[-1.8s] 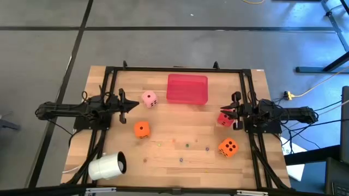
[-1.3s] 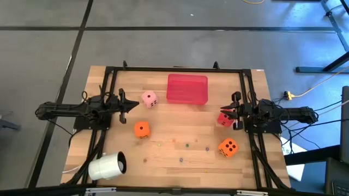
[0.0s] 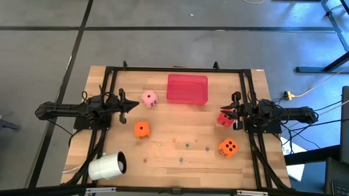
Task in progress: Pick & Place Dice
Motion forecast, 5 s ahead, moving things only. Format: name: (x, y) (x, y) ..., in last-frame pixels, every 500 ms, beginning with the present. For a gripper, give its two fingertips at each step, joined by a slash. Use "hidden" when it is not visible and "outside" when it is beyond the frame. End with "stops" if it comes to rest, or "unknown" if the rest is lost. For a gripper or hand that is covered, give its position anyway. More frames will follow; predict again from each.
robot's left gripper: (140, 103)/(140, 104) (140, 103)/(140, 104) (140, 103)/(140, 104) (139, 102)/(139, 102) (138, 99)/(138, 100) (136, 90)/(139, 97) (136, 85)/(143, 96) (138, 87)/(145, 98) (141, 87)/(149, 98) (143, 89)/(151, 98) (145, 90)/(152, 100)
robot's right gripper: (221, 111)/(221, 108) (221, 111)/(220, 108) (221, 111)/(220, 108) (221, 104)/(221, 101) (220, 103)/(222, 95) (222, 99)/(226, 91) stops

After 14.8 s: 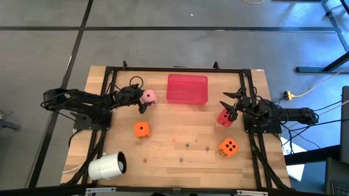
pink die: (149, 98) (149, 98) (149, 98) (153, 95) (161, 85) (181, 86) (192, 82) stops
robot's left gripper: (147, 91)/(153, 101) (148, 91)/(153, 101) (148, 92)/(153, 101) (151, 87)/(156, 97) (159, 77)/(164, 88) (180, 77)/(182, 90) (193, 76)/(195, 87) (193, 77)/(194, 88) (194, 77)/(195, 88) (193, 77)/(195, 87) (190, 73)/(194, 84)
robot's right gripper: (220, 101)/(223, 93) (220, 101)/(223, 93) (220, 101)/(223, 93) (220, 101)/(223, 93) (219, 102)/(222, 95) (219, 105)/(221, 97) (215, 103)/(217, 97) (212, 91)/(212, 91) (197, 84)/(197, 84) (191, 83)/(191, 83) (191, 84)/(191, 84)

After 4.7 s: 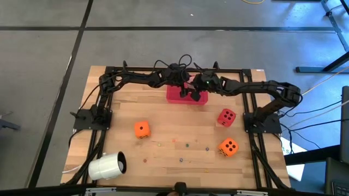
robot's left gripper: (192, 76)/(194, 87) (189, 72)/(193, 83) (186, 73)/(190, 85) (165, 64)/(170, 77) (149, 74)/(156, 86) (146, 78)/(152, 89) stops
robot's right gripper: (191, 83)/(191, 83) (192, 84)/(192, 84) (194, 83)/(194, 83) (195, 84)/(196, 84) (213, 99)/(215, 95) (220, 110)/(227, 101) (219, 112)/(226, 101) (219, 112)/(226, 101) (218, 112)/(226, 102) stops

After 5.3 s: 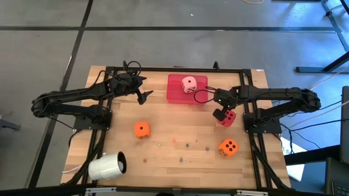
robot's left gripper: (146, 77)/(153, 89) (146, 77)/(153, 89) (146, 77)/(153, 89) (146, 78)/(152, 90) (144, 84)/(150, 96) (146, 88)/(150, 101) stops
robot's right gripper: (216, 114)/(223, 103) (216, 114)/(223, 103) (215, 113)/(223, 103) (215, 114)/(223, 104) (215, 114)/(223, 104) (216, 114)/(223, 103) (218, 117)/(225, 107) (222, 119)/(230, 108) (224, 119)/(231, 108) (224, 125)/(229, 113) (224, 121)/(229, 109)

